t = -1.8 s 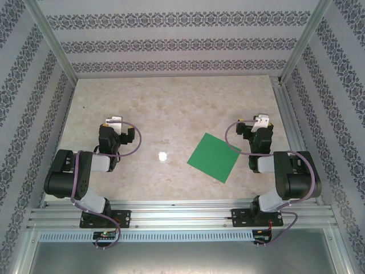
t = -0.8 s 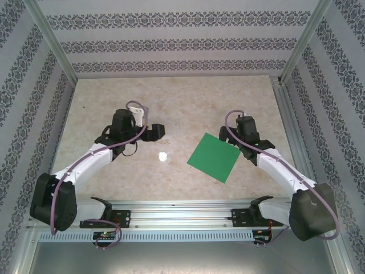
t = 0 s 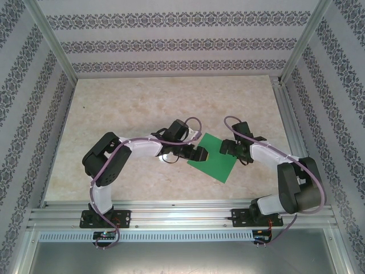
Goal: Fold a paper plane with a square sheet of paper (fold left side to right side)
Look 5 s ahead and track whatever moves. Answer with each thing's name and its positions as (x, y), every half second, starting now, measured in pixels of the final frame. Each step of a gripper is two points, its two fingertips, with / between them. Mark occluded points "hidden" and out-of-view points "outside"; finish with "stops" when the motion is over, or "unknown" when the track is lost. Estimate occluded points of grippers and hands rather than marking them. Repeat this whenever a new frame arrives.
green square paper sheet: (214, 158) (212, 157) (209, 156) (209, 154) (209, 154) (202, 142) (194, 127) (190, 122) (187, 120) (185, 118) (183, 119)
robot's left gripper: (196, 157)/(207, 158) (196, 158)/(208, 159) (196, 158)/(207, 159) (197, 157)/(207, 157) (198, 157)/(208, 156) (200, 154)/(205, 154) (189, 127)/(193, 127) (176, 119)/(179, 117) (175, 113)/(177, 111) (175, 115)/(177, 113) (173, 117)/(175, 115)
robot's right gripper: (225, 150)/(243, 156) (216, 151)/(234, 156) (212, 150)/(227, 154) (214, 150)/(227, 155) (213, 150)/(226, 155) (214, 144)/(228, 150) (220, 129)/(229, 135) (210, 123)/(213, 127) (201, 126)/(203, 131) (199, 124)/(200, 126) (201, 124)/(202, 126)

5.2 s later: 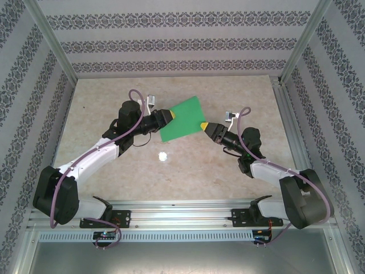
green square paper sheet: (182, 119) (181, 122) (186, 123) (209, 119) (215, 129) (221, 139) (217, 138) (209, 123) (196, 134) (183, 146) (184, 143)
robot's left gripper: (172, 118)/(175, 116) (171, 120)/(174, 118) (140, 110)/(155, 109) (155, 108)/(170, 117) (180, 139)/(194, 153) (199, 138)/(213, 151) (211, 143)/(211, 143) (194, 131)/(194, 132) (172, 150)/(172, 150) (174, 148)/(174, 148) (178, 147)/(178, 147)
robot's right gripper: (201, 125)/(202, 127) (203, 125)/(203, 125) (207, 115)/(207, 115) (214, 104)/(214, 104) (227, 116)/(227, 116) (229, 122)/(229, 122) (229, 122)/(229, 122) (238, 112)/(248, 121) (222, 139)/(233, 147) (204, 131)/(213, 140) (188, 112)/(196, 121)

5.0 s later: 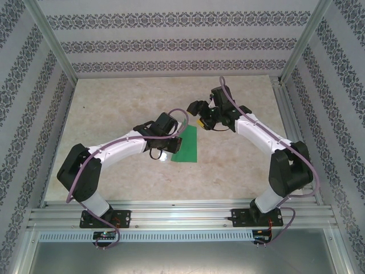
robot's left gripper: (178, 147)/(178, 147) (178, 148)/(179, 148) (179, 148)/(179, 148) (178, 147)/(180, 148) (158, 132)/(173, 134) (158, 145)/(174, 144) (163, 144)/(180, 144) (167, 142)/(182, 142) (169, 146)/(185, 146) stops
robot's right gripper: (188, 112)/(196, 122) (181, 117)/(188, 124) (183, 121)/(186, 124) (184, 124)/(184, 124) (183, 124)/(183, 124) (188, 125)/(188, 125) (191, 128)/(191, 128) (193, 127)/(193, 127) stops

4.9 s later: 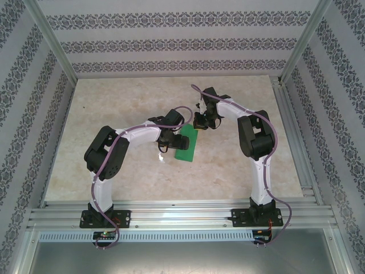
robot's right gripper: (195, 129)/(195, 129) (195, 130)/(195, 130) (195, 131)/(195, 131) (196, 130)/(196, 130) (196, 130)/(196, 130) (196, 130)/(196, 130) (196, 130)/(196, 130) (194, 129)/(198, 130) (198, 123)/(200, 123) (194, 133)/(194, 133) (195, 135)/(195, 136)

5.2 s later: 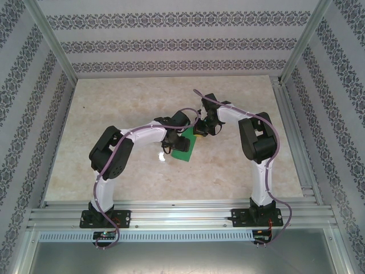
robot's left gripper: (171, 147)/(185, 149) (181, 137)/(190, 138) (183, 140)/(190, 140) (180, 146)/(186, 146) (178, 147)/(185, 146) (173, 150)/(180, 150) (166, 157)/(173, 156) (177, 142)/(180, 141) (175, 150)/(179, 149) stops
robot's right gripper: (195, 135)/(195, 135) (195, 135)/(195, 135) (195, 135)/(195, 135) (195, 135)/(195, 135) (195, 135)/(196, 135) (195, 135)/(196, 135) (195, 135)/(195, 135) (195, 135)/(195, 135) (195, 135)/(195, 135) (193, 129)/(194, 129) (180, 133)/(180, 133)

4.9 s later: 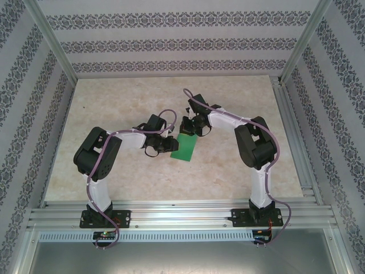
robot's right gripper: (181, 133)/(181, 133) (178, 136)/(178, 136) (177, 137)/(177, 137) (178, 133)/(178, 133) (180, 128)/(180, 128) (184, 120)/(185, 121) (190, 116)/(191, 116) (175, 135)/(175, 135) (173, 134)/(173, 134) (174, 129)/(174, 129) (180, 123)/(182, 124)

